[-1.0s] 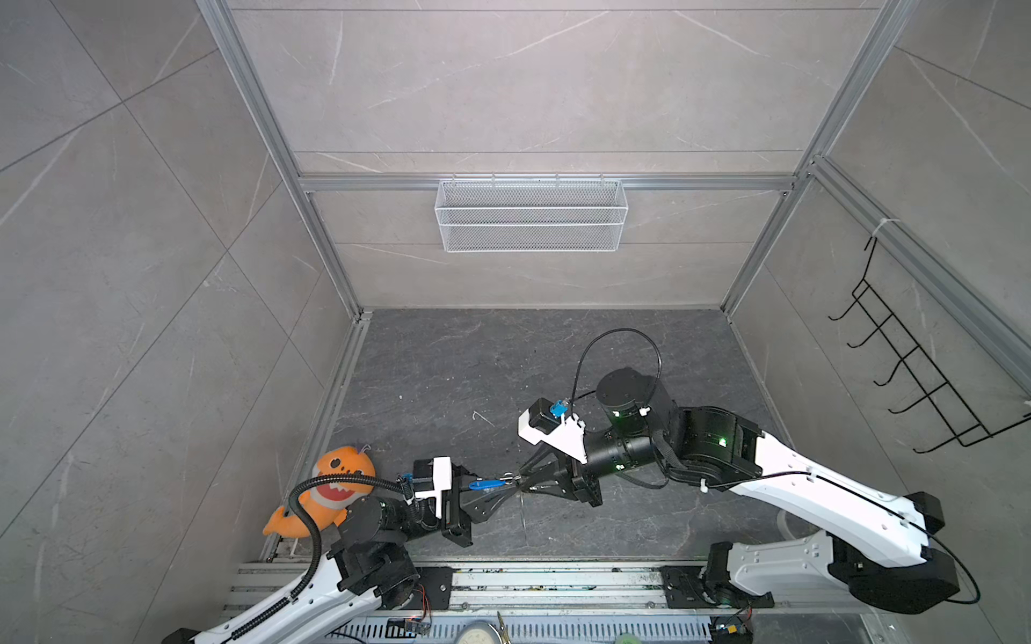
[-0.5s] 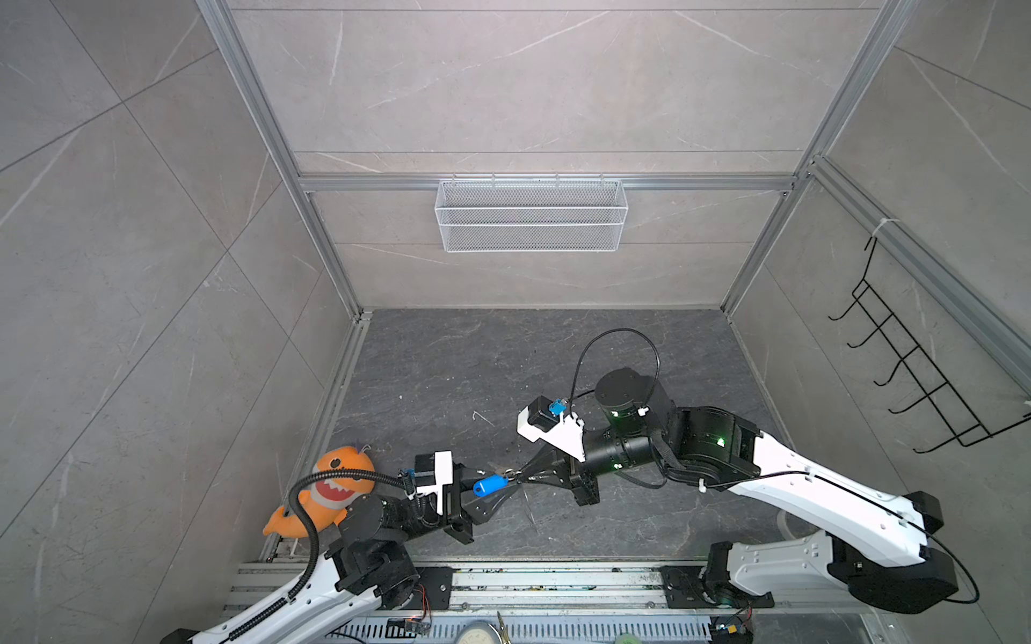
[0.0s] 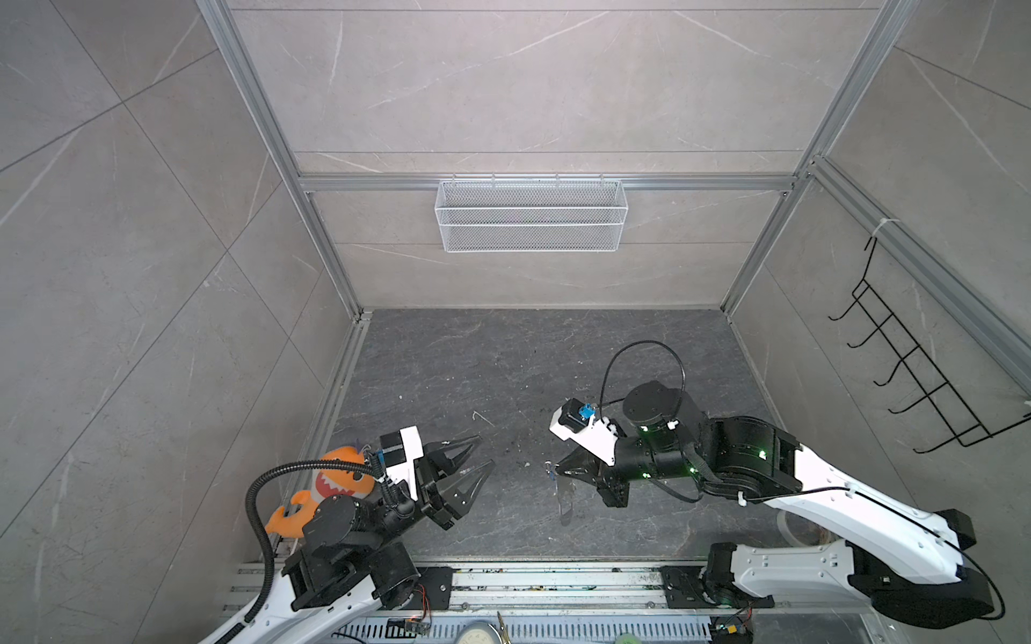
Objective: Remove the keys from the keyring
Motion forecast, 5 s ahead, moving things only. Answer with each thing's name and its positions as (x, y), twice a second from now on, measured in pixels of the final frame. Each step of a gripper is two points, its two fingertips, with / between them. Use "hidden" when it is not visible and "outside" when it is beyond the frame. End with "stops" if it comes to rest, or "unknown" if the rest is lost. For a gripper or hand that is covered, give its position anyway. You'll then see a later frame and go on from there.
flat metal keyring plate: (565, 496) (554, 492) (552, 491) (551, 489) (550, 484) (555, 472) (562, 465) (558, 490) stops
key with blue tag: hidden (554, 484) (552, 483) (551, 482) (550, 481) (541, 473) (517, 459) hidden (480, 469) stops
robot's left gripper: (485, 440)/(496, 462) (540, 457)/(548, 477) (550, 471)/(553, 480) (548, 470)/(548, 470) (545, 464)/(545, 464) (541, 462)/(541, 462) (503, 450)/(503, 450) (481, 457)/(481, 457) (468, 458)/(487, 453) (452, 402)/(491, 399) (395, 398)/(438, 394)
robot's right gripper: (558, 469)/(558, 469) (561, 478)/(561, 478) (560, 477)/(560, 477) (561, 473)/(561, 473) (554, 462)/(554, 462) (547, 440)/(547, 440) (570, 452)/(570, 452) (544, 469)/(544, 469) (530, 459)/(545, 451) (542, 419)/(578, 399) (591, 400)/(634, 393)

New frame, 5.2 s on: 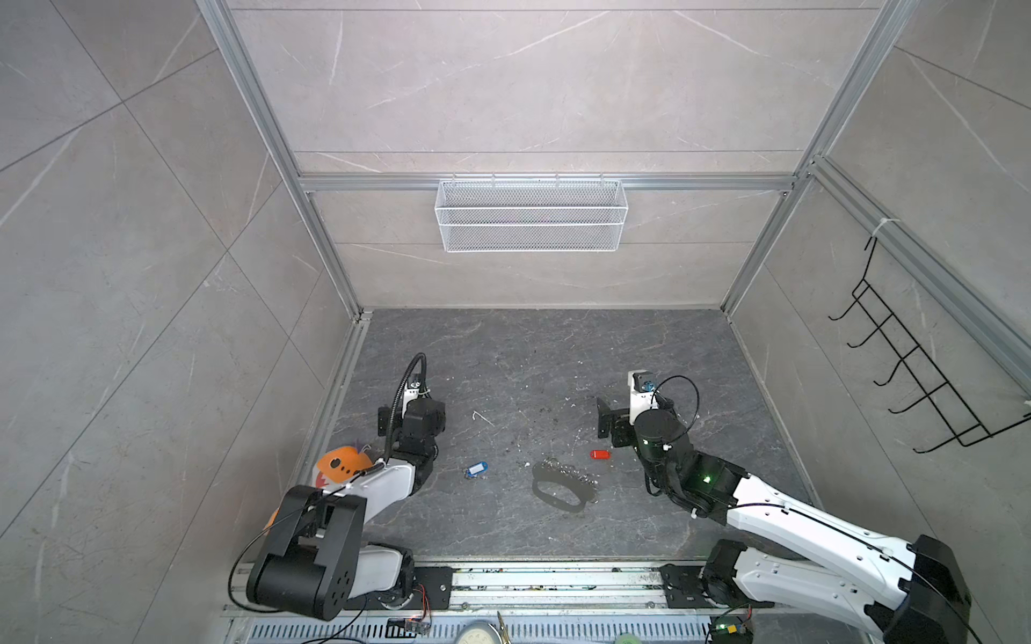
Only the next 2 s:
robot's right gripper: (600, 400)/(643, 394) (637, 391)/(681, 392) (653, 396)/(694, 399) (645, 404)/(682, 403) (644, 400)/(681, 399)

